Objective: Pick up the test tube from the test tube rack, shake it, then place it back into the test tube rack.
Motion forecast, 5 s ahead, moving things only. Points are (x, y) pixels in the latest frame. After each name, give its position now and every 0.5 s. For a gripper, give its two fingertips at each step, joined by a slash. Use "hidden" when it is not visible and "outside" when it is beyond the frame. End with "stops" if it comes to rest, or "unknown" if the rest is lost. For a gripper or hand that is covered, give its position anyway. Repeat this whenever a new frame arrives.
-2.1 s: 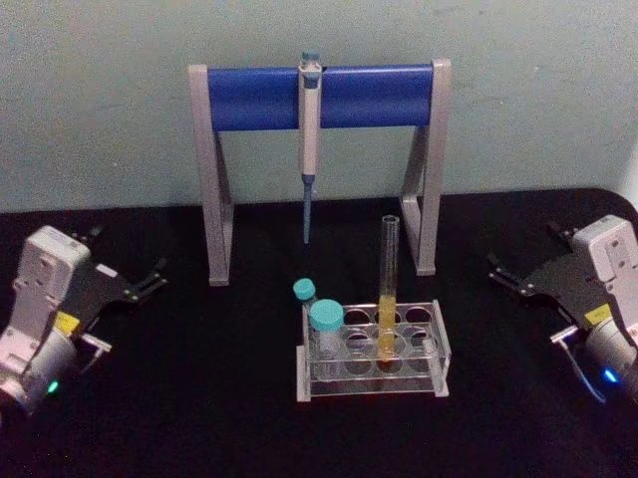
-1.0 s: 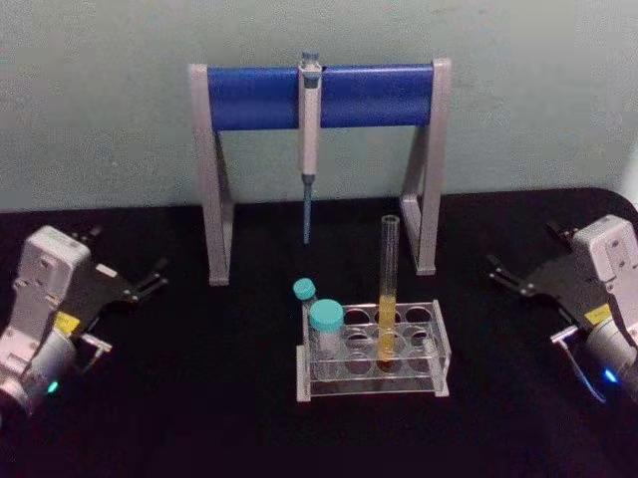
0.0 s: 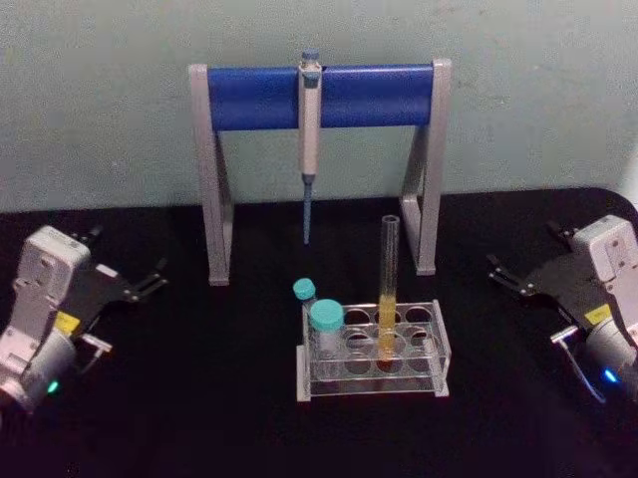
robot's right gripper: (495, 255)/(552, 224) (495, 255)/(552, 224) (491, 257)/(547, 227) (476, 261)/(532, 235) (433, 280)/(486, 251) (400, 308)/(445, 272) (378, 295)/(420, 261) (370, 279)/(411, 245) (365, 278)/(406, 244) (367, 276)/(406, 244) (375, 267)/(397, 250)

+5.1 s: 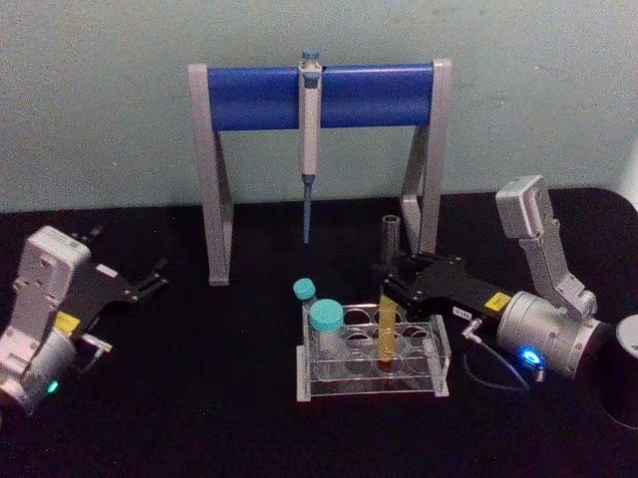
glass test tube with yellow liquid: (388, 293) (392, 291) (391, 291) (390, 289) (394, 266) (398, 237) (399, 225) (399, 223) (415, 232) (397, 238) (396, 217)
robot's right gripper: (378, 266)/(395, 252) (382, 263)/(393, 255) (381, 264)/(391, 255) (378, 267)/(388, 257) (382, 245)/(393, 235) (389, 211)/(401, 201) (385, 205)/(397, 195) (389, 203)/(401, 193) (419, 213)/(431, 203) (378, 222)/(389, 212) (388, 194)/(399, 184)

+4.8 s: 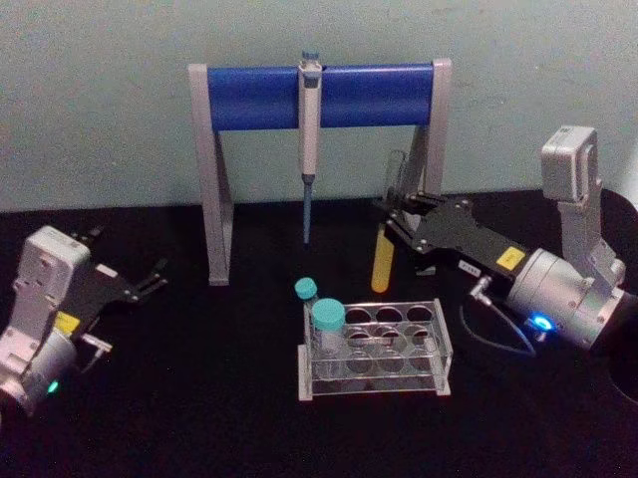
glass test tube with yellow liquid: (389, 221) (408, 212) (426, 226) (420, 240) (402, 224) (397, 215) (413, 218) (429, 221) (424, 217) (414, 212) (405, 207)
robot's right gripper: (379, 201)/(390, 191) (398, 191)/(409, 182) (425, 199)/(437, 190) (399, 226)/(410, 216) (372, 206)/(383, 196) (388, 191)/(399, 182) (394, 191)/(406, 182) (418, 194)/(430, 185) (401, 229)/(412, 218) (370, 209)/(382, 199) (389, 187)/(400, 178)

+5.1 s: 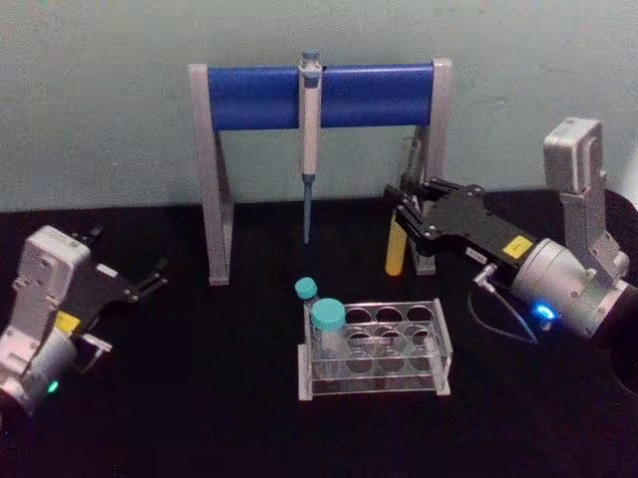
glass test tube with yellow liquid: (403, 206) (406, 206) (406, 207) (405, 215) (405, 235) (403, 250) (401, 253) (395, 264) (394, 273) (394, 282) (394, 292)
robot's right gripper: (392, 186)/(404, 177) (398, 185)/(410, 176) (397, 186)/(409, 176) (396, 190)/(408, 181) (396, 214)/(407, 204) (393, 228)/(404, 218) (391, 231)/(402, 221) (386, 240)/(397, 231) (384, 255)/(395, 245) (385, 261)/(396, 252) (385, 267)/(396, 258)

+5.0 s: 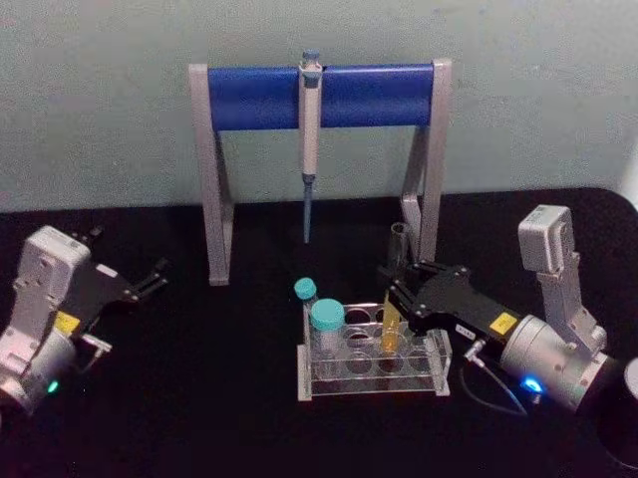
robot's right gripper: (385, 267)/(396, 258) (383, 272)/(394, 263) (382, 273)/(395, 263) (371, 280)/(403, 254) (366, 286)/(410, 250) (396, 291)/(442, 253) (479, 298)/(541, 273) (474, 327)/(533, 308) (461, 337)/(518, 316) stops

